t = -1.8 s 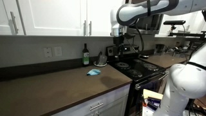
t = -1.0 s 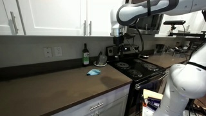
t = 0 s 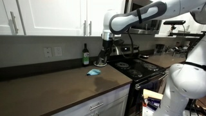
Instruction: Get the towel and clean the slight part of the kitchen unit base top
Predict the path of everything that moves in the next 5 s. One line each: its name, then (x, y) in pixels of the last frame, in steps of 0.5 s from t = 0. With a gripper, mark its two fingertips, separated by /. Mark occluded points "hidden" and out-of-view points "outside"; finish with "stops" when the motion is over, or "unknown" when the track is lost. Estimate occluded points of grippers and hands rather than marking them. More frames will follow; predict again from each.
gripper: (108, 59)/(103, 62) (104, 61)/(99, 64) (106, 62)/(101, 65) (104, 63)/(99, 66) (102, 66)/(97, 69) (100, 66)/(95, 69) (99, 67)/(93, 69) (98, 67)/(92, 69) (98, 67)/(92, 69) (97, 69)/(91, 71) (96, 70)/(93, 72)

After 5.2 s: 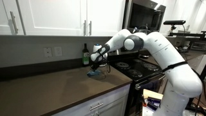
light blue towel: (94, 72) (96, 72) (98, 72) (100, 72) (102, 74) (103, 76) (104, 78) (102, 80) (99, 83) (95, 85) (89, 86)
gripper: (96, 71)/(94, 71) (97, 71)/(96, 71) (99, 71)/(99, 71) (102, 71)/(101, 71) (104, 73)/(104, 73) (105, 75)/(105, 76) (105, 77)/(105, 77) (103, 79)/(103, 79) (99, 82)/(99, 82) (95, 84)/(95, 84) (89, 84)/(89, 85)

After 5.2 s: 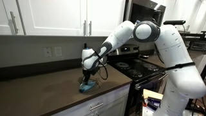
light blue towel: (87, 86) (83, 84) (78, 82) (79, 79) (83, 77) (87, 75) (91, 73) (95, 73) (99, 74) (101, 76) (100, 78)
gripper: (87, 84)/(86, 85) (81, 83)/(81, 84) (77, 81)/(77, 81) (79, 77)/(78, 77) (84, 74)/(84, 74) (88, 73)/(88, 73) (93, 72)/(92, 72) (97, 71)/(97, 71) (100, 73)/(100, 73) (102, 75)/(102, 75) (101, 77)/(101, 77)

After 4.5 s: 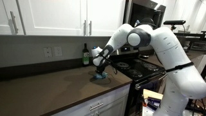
light blue towel: (101, 76) (100, 78) (98, 80) (96, 82) (93, 85) (88, 87) (84, 86) (80, 84) (76, 82) (81, 78) (86, 74)
gripper: (102, 75)/(102, 75) (101, 77)/(101, 77) (99, 79)/(99, 79) (97, 81)/(97, 81) (93, 83)/(93, 83) (89, 85)/(89, 86) (83, 86)/(83, 86) (79, 84)/(79, 84) (77, 80)/(77, 80) (81, 76)/(81, 76) (88, 73)/(88, 73)

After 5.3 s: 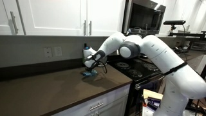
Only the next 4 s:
light blue towel: (90, 73) (95, 73) (98, 74) (98, 76) (96, 78) (95, 81) (95, 84) stops
gripper: (91, 72)/(91, 72) (96, 72)/(96, 72) (99, 73)/(99, 73) (99, 75)/(99, 75) (97, 77)/(97, 77) (96, 79)/(96, 80) (98, 79)/(95, 82) (98, 78)/(94, 83) (97, 76)/(93, 81)

